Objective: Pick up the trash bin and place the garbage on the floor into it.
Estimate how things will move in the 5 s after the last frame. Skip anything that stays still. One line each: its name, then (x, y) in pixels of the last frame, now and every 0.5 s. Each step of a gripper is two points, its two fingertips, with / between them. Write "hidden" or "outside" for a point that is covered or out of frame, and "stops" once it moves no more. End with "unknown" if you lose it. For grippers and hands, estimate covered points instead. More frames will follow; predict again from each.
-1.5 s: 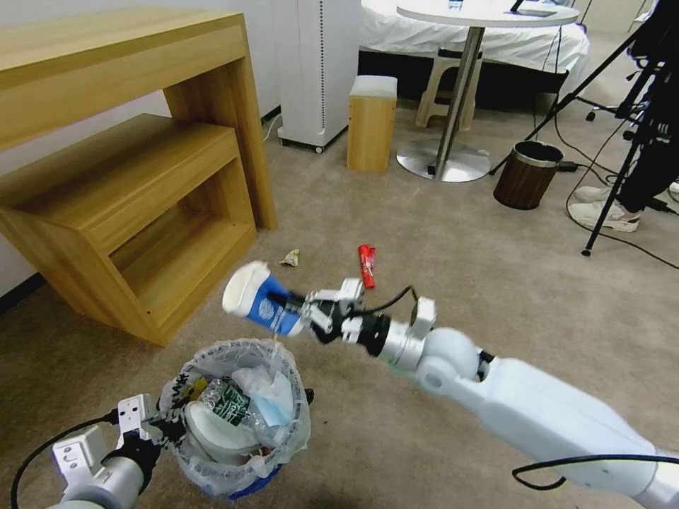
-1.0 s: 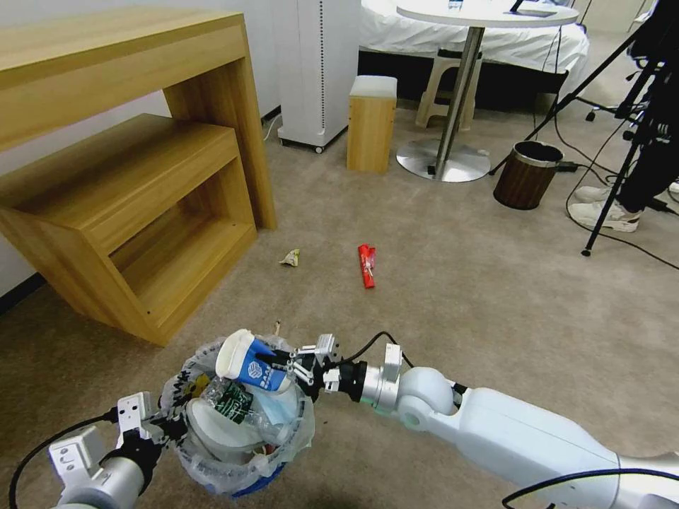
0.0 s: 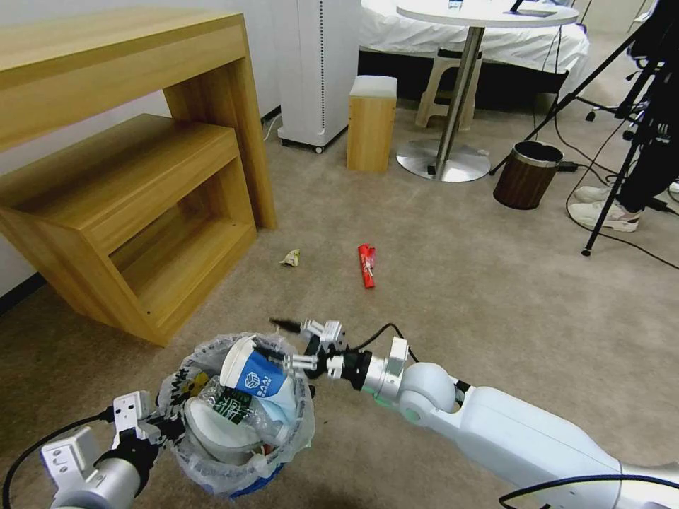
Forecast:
blue trash bin with plastic liner: (237, 416) (230, 410) (223, 405) (219, 401) (221, 400) (221, 399) (213, 396) (195, 388) (181, 383) (171, 381) (160, 377)
blue and white paper cup: (257, 370) (249, 366) (241, 363) (237, 360) (240, 360) (240, 358) (232, 356) (213, 348) (199, 344) (190, 342) (179, 338)
wooden stick: (271, 358) (271, 358) (271, 358) (271, 358) (271, 358) (271, 358) (268, 378) (265, 393) stops
robot's left gripper: (187, 396)/(188, 396) (181, 395)/(182, 394) (168, 384)/(169, 384) (171, 384)/(171, 384) (174, 382)/(174, 382) (173, 381)/(174, 381) (166, 377)/(166, 377) (149, 375)/(149, 375) (131, 368)/(132, 367) (125, 368)/(126, 368) (105, 366)/(105, 366)
robot's right gripper: (276, 317)/(258, 345) (418, 209)/(380, 217) (503, 250)/(461, 252) (490, 256)/(450, 258) (491, 248)/(449, 252) (494, 247)/(451, 253) (491, 248)/(449, 254) (484, 248)/(443, 255) (468, 255)/(428, 264) (456, 258)/(416, 269) (453, 261)/(414, 273)

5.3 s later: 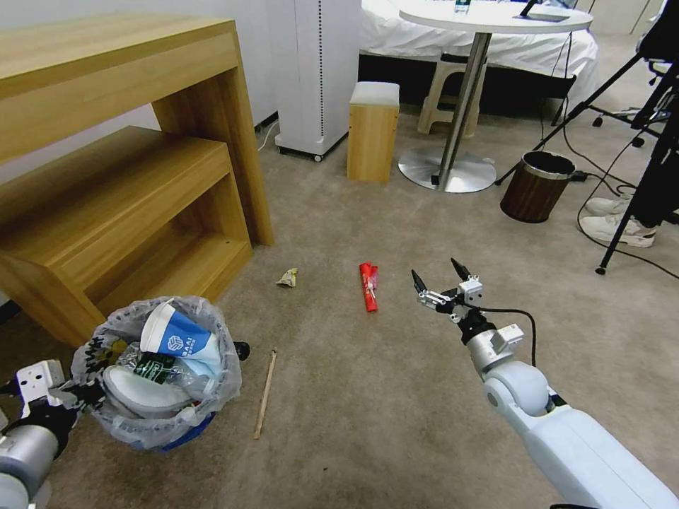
blue trash bin with plastic liner: (158, 373) (164, 379) (167, 380) (170, 386) (171, 392) (172, 397) (173, 401) (174, 405) (176, 406) stops
blue and white paper cup: (176, 334) (183, 339) (185, 341) (189, 347) (190, 352) (190, 357) (191, 360) (192, 363) (194, 365) stops
robot's left gripper: (106, 364)/(107, 364) (113, 368)/(113, 367) (115, 371)/(116, 371) (119, 377)/(119, 376) (120, 385)/(120, 385) (121, 388)/(121, 388) (118, 392)/(119, 392) (122, 395)/(123, 395) (122, 399)/(123, 399) (123, 399)/(124, 399) (129, 398)/(130, 398)
robot's right gripper: (452, 261)/(413, 273) (415, 291)/(380, 301) (363, 332)/(332, 343) (342, 352)/(313, 362) (311, 357)/(283, 358) (313, 361)/(288, 360) (304, 371)/(278, 369) (291, 378)/(264, 375) (294, 380)/(264, 378) (309, 369)/(278, 368) (310, 353)/(278, 355)

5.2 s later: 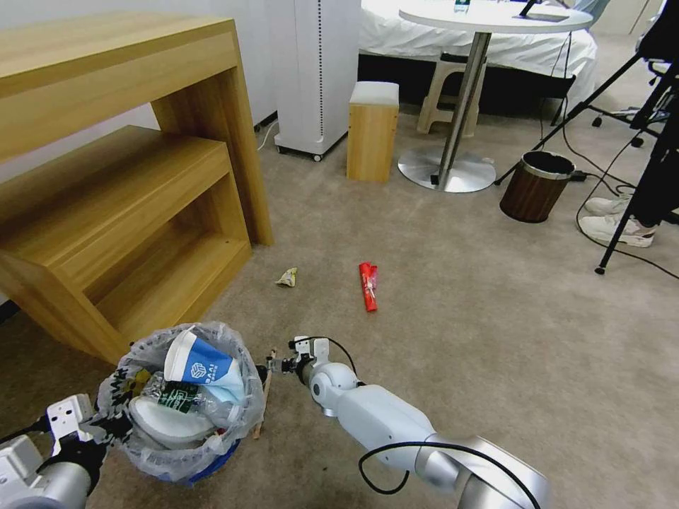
blue and white paper cup: (199, 362) (200, 361) (201, 361) (201, 360) (201, 359) (202, 359) (204, 359) (206, 360) (208, 364) (210, 367) (212, 367)
robot's right gripper: (302, 354)/(270, 357) (286, 370)/(256, 376) (287, 381)/(258, 388) (283, 389)/(255, 399) (285, 387)/(257, 397) (282, 383)/(254, 394) (281, 379)/(253, 391) (292, 384)/(264, 396) (275, 377)/(246, 389) (291, 338)/(262, 348) (337, 315)/(309, 328)

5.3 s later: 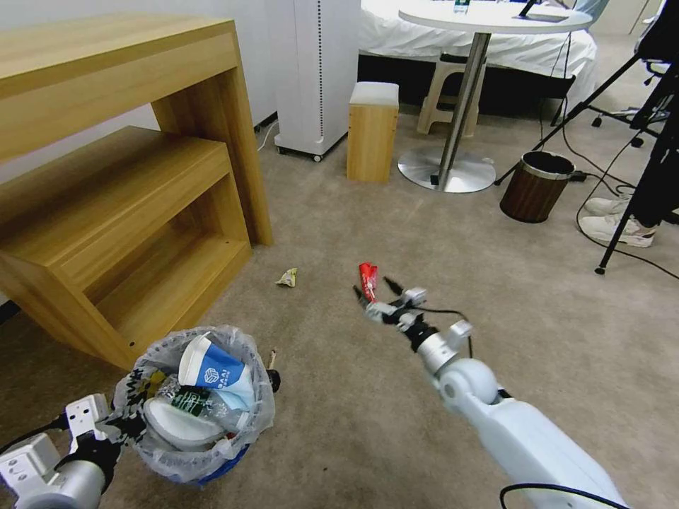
wooden stick: (265, 393) (265, 393) (265, 393) (268, 394) (288, 395) (305, 395) stops
robot's left gripper: (145, 395)/(145, 395) (150, 392)/(151, 392) (155, 389)/(155, 388) (154, 385)/(155, 385) (153, 387)/(154, 386) (152, 386)/(152, 386) (152, 392)/(152, 392) (156, 396)/(156, 396) (154, 402)/(154, 402) (150, 405)/(150, 405) (147, 407)/(148, 407)
robot's right gripper: (387, 277)/(357, 287) (418, 264)/(385, 273) (451, 262)/(413, 270) (470, 264)/(433, 270) (460, 267)/(430, 273) (445, 272)/(412, 280) (418, 291)/(386, 298) (371, 327)/(346, 325) (349, 360)/(321, 356) (330, 381)/(300, 380) (319, 382)/(291, 384)

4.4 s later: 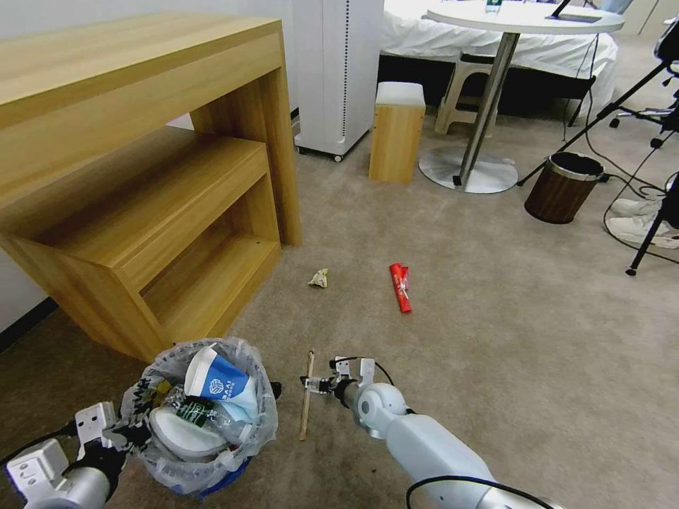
blue and white paper cup: (219, 376) (218, 376) (218, 375) (219, 372) (220, 371) (217, 371) (218, 374) (219, 376) (221, 374) (222, 368) (224, 363)
wooden stick: (307, 394) (307, 394) (307, 394) (308, 394) (321, 396) (346, 400) (332, 361) (318, 322) (287, 318) (245, 336) (202, 355)
robot's left gripper: (151, 405)/(151, 404) (149, 408)/(150, 407) (148, 404)/(149, 404) (151, 401)/(151, 401) (152, 400)/(153, 400) (151, 399)/(152, 399) (151, 403)/(152, 403) (151, 404)/(152, 404) (154, 401)/(155, 400) (158, 399)/(158, 398) (160, 392)/(161, 392)
robot's right gripper: (332, 378)/(303, 377) (321, 381)/(294, 383) (321, 383)/(296, 387) (323, 384)/(311, 386) (333, 389)/(327, 390) (341, 378)/(341, 378) (340, 338)/(340, 338) (324, 307)/(324, 307) (268, 285)/(268, 286) (229, 289)/(229, 290) (179, 327)/(179, 327)

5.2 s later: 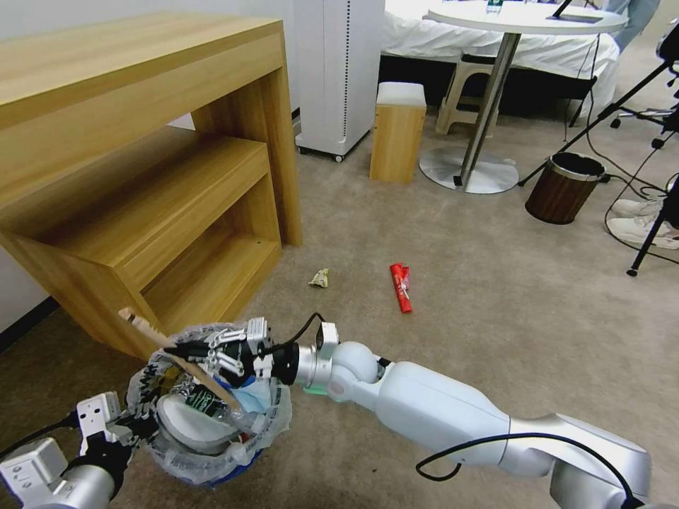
blue trash bin with plastic liner: (210, 405) (209, 404) (209, 405) (207, 406) (207, 409) (207, 411) (211, 410) (221, 405) (227, 401) stops
blue and white paper cup: (225, 361) (225, 361) (227, 363) (225, 370) (225, 373) (225, 377) (230, 377) (240, 374) (246, 372) stops
wooden stick: (185, 363) (195, 382) (217, 390) (219, 389) (182, 417) (182, 419) (188, 417) (198, 413) (204, 409) stops
robot's left gripper: (158, 391)/(159, 391) (156, 390)/(157, 390) (156, 387)/(156, 387) (153, 390)/(154, 390) (153, 394)/(153, 393) (154, 395)/(154, 395) (157, 391)/(157, 391) (171, 384)/(171, 384) (180, 380)/(180, 380) stops
robot's right gripper: (171, 349)/(171, 350) (179, 378)/(179, 378) (211, 385)/(211, 385) (221, 366)/(218, 384) (228, 338)/(218, 387) (233, 278)/(208, 325) (396, 204)/(360, 216) (534, 234)/(487, 232) (579, 262)/(525, 258) (567, 261)/(514, 258) (567, 254)/(512, 254)

